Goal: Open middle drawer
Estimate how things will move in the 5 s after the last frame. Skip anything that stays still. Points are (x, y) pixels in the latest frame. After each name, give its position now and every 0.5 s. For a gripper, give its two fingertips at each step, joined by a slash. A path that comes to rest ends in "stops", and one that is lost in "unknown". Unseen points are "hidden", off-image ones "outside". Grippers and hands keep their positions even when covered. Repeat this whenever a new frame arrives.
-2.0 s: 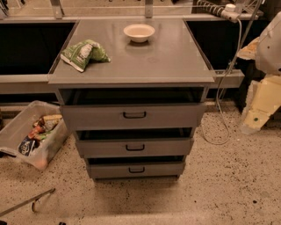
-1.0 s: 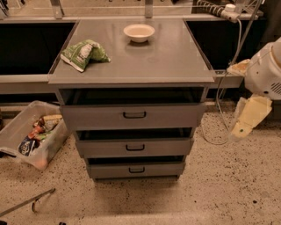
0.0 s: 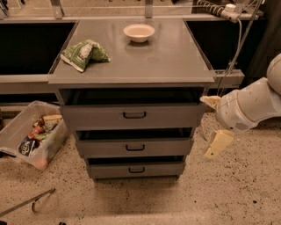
robot gripper: (201, 99)/(206, 159) (187, 114)/(192, 173) (173, 129)/(174, 186) (163, 137)/(163, 192) (159, 139)/(159, 192) (150, 137)/(149, 186) (148, 133)/(144, 177) (147, 134)/(143, 177) (145, 135)/(141, 174) (144, 134)/(140, 173) (143, 132)/(139, 169)

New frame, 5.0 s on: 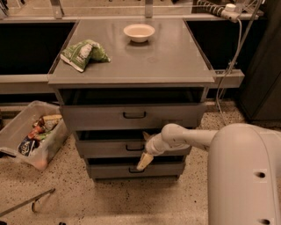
gray drawer with black handle: (135, 143) (135, 144) (135, 145) (135, 146) (135, 147) (135, 148) (135, 149) (135, 152) (135, 153) stops
robot gripper: (143, 132)/(139, 169) (145, 133)/(140, 171) (145, 135)/(141, 173) (147, 138)/(142, 175) (147, 138)/(142, 176) (147, 141)/(142, 179) (148, 144)/(142, 183) (149, 149)/(142, 187) (149, 150)/(142, 188) (149, 151)/(142, 190) (148, 154)/(141, 193)

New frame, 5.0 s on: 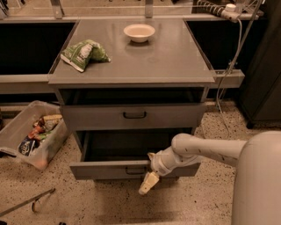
gray drawer with black handle: (135, 156) (135, 157) (135, 159) (135, 163) (135, 167) (135, 169) (136, 173) (136, 175) (136, 179) (136, 181) (136, 181)
robot gripper: (148, 154)/(141, 193) (148, 156)/(141, 195) (149, 161)/(141, 202) (149, 169)/(141, 210) (150, 176)/(141, 219) (150, 180)/(141, 221) (151, 185)/(142, 223) (153, 192)/(144, 223) (154, 198)/(146, 223) (155, 202)/(147, 223) (155, 203)/(147, 223)

